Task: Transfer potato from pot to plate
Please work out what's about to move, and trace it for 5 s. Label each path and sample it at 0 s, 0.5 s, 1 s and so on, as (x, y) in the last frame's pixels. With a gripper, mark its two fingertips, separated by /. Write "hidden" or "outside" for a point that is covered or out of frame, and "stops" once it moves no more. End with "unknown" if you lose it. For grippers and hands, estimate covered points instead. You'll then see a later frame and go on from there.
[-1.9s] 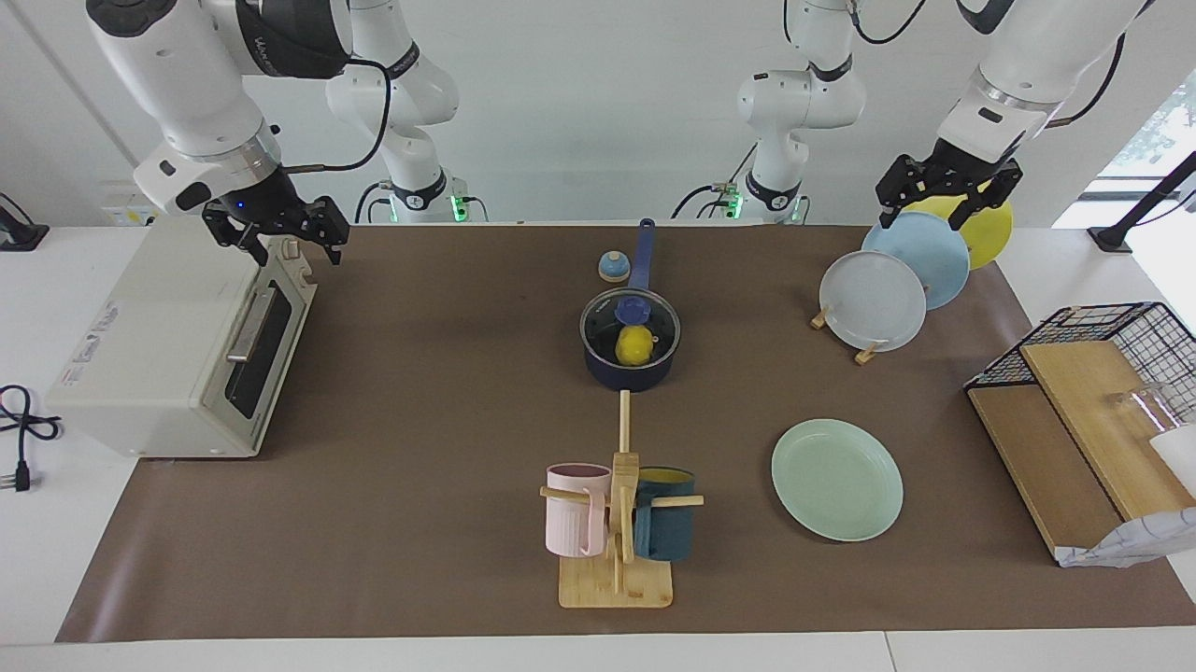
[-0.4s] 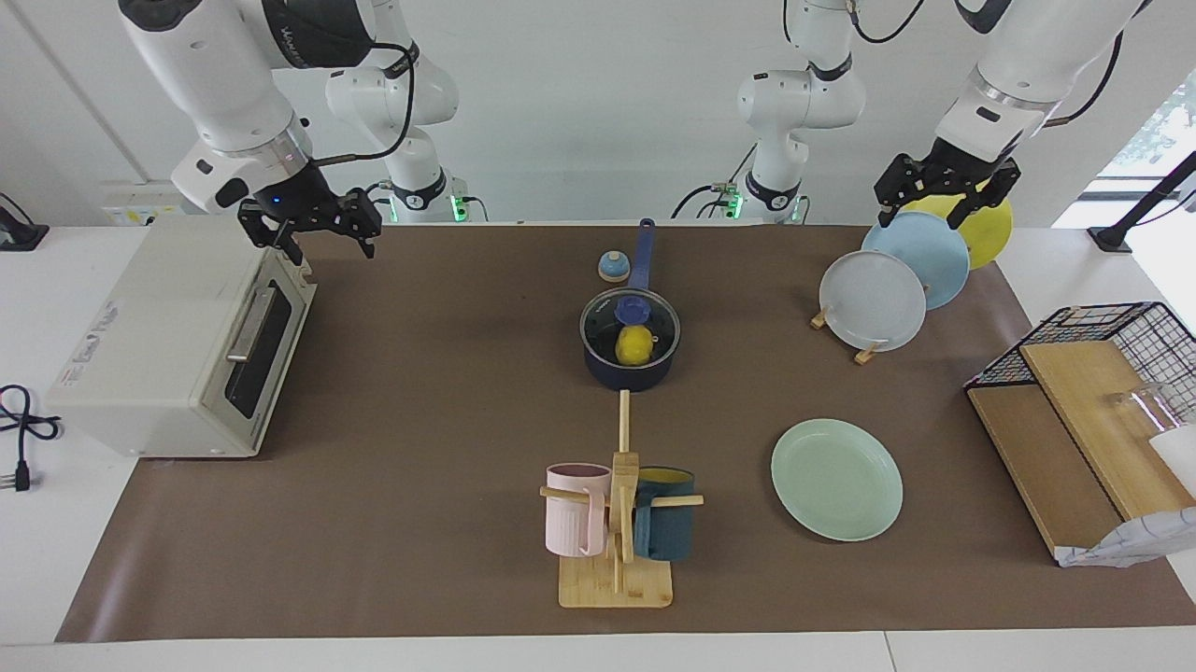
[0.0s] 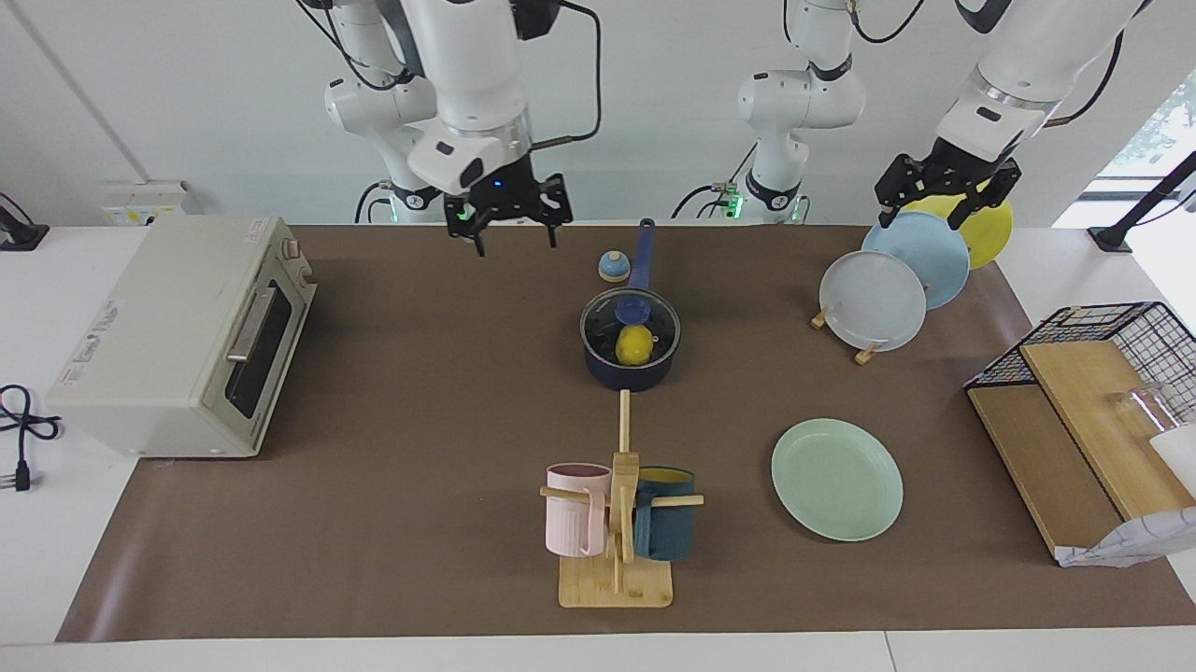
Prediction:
glass lid with blue knob: (630, 329) (630, 329) (630, 329) (630, 329) (630, 329) (630, 329) (630, 329) (624, 327) (577, 349) (448, 384) (388, 390)
robot's left gripper: (887, 226)/(951, 227) (889, 227)/(953, 229) (890, 228)/(954, 230) (890, 228)/(954, 230) (890, 229)/(954, 230) (892, 231)/(957, 232) (892, 231)/(957, 233) (892, 231)/(956, 233) (863, 230)/(928, 233) (760, 231)/(822, 231) (674, 261)/(731, 260)
robot's right gripper: (465, 249)/(531, 242) (587, 298)/(645, 290) (605, 301)/(656, 292) (608, 309)/(657, 299) (603, 321)/(653, 310) (606, 323)/(651, 313) (614, 324)/(648, 316) (614, 322)/(648, 315) (550, 347)/(587, 338) (422, 384)/(461, 370) (356, 390)/(393, 374)

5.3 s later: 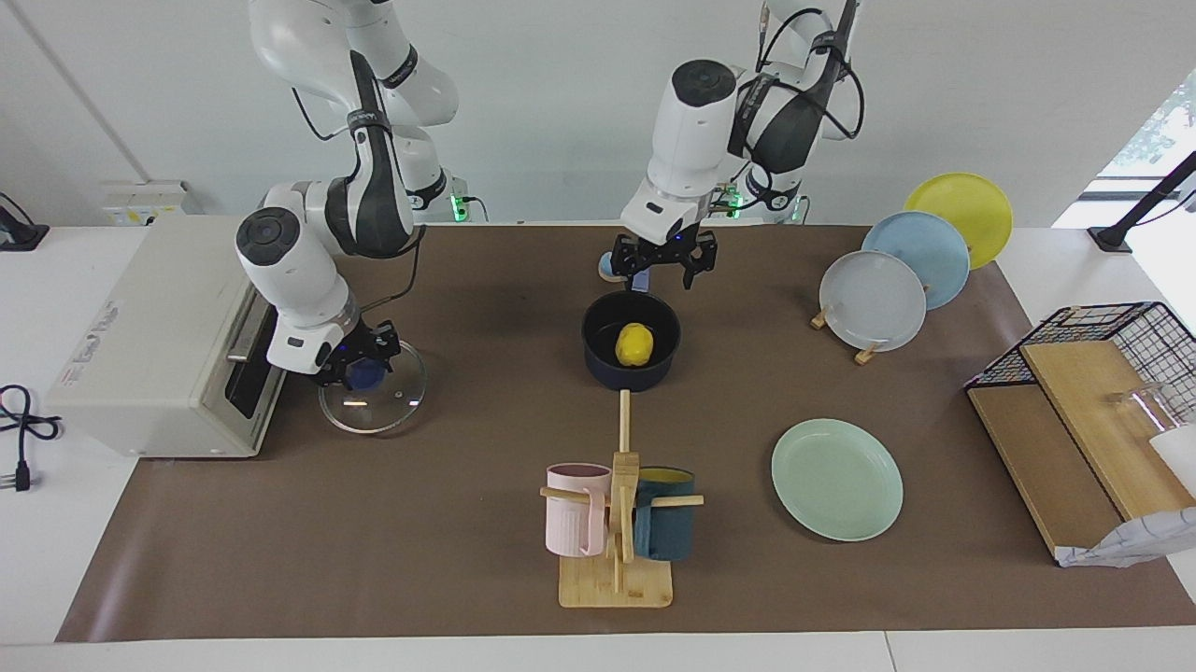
yellow potato: (635, 345) (635, 345) (635, 345) (635, 345) (635, 345) (635, 345) (634, 346) (632, 347) (633, 339) (677, 339) (773, 387)
robot's left gripper: (629, 290)/(683, 288) (615, 316)/(665, 313) (606, 319)/(655, 317) (604, 333)/(652, 328) (611, 343)/(658, 336) (611, 350)/(657, 342) (616, 355)/(648, 349) (612, 356)/(644, 350) (615, 339)/(649, 332) (682, 342)/(718, 334) (789, 402)/(826, 395)
robot's right gripper: (351, 386)/(387, 370) (348, 383)/(384, 367) (329, 376)/(384, 356) (299, 315)/(363, 302) (300, 292)/(365, 281) (300, 287)/(366, 276) (293, 287)/(358, 277) (289, 287)/(355, 277) (283, 285)/(349, 276) (279, 281)/(345, 278) (266, 278)/(331, 277)

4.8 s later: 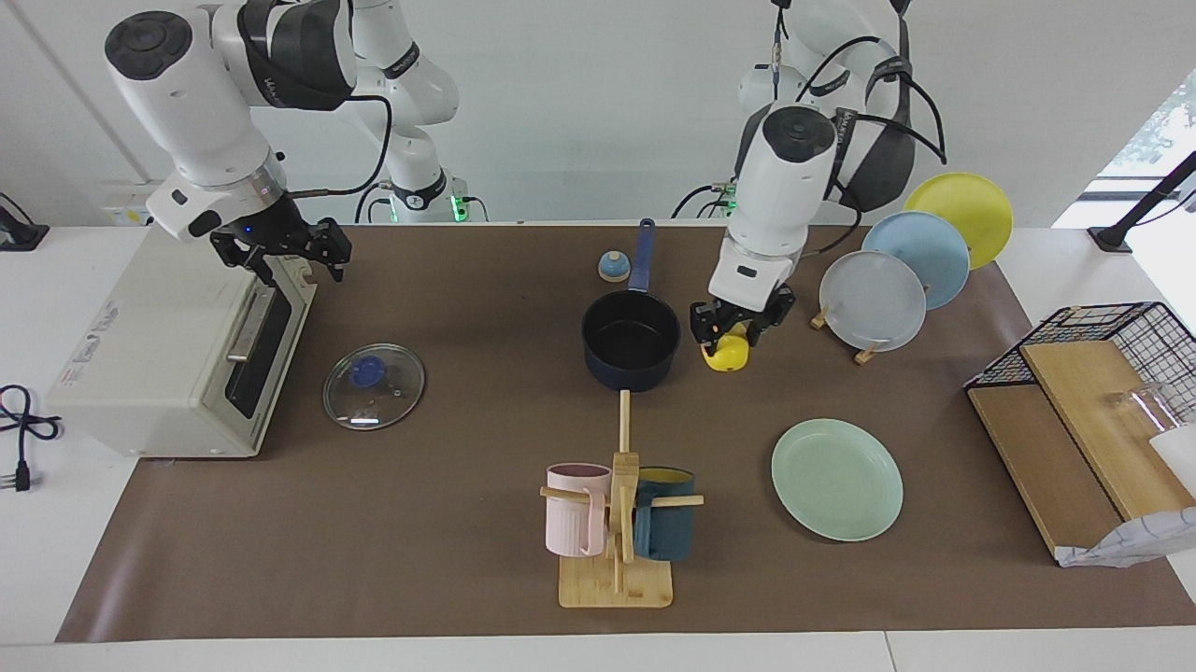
yellow potato: (727, 349) (822, 430) (820, 452) stops
robot's left gripper: (742, 369)/(780, 361) (802, 444)/(839, 440) (806, 458)/(842, 456) (801, 455)/(849, 452) (841, 387)/(900, 382) (883, 214)/(946, 210) (907, 185)/(969, 185) (916, 198)/(979, 198) (902, 238)/(963, 238) (915, 227)/(979, 228) (911, 226)/(974, 227)

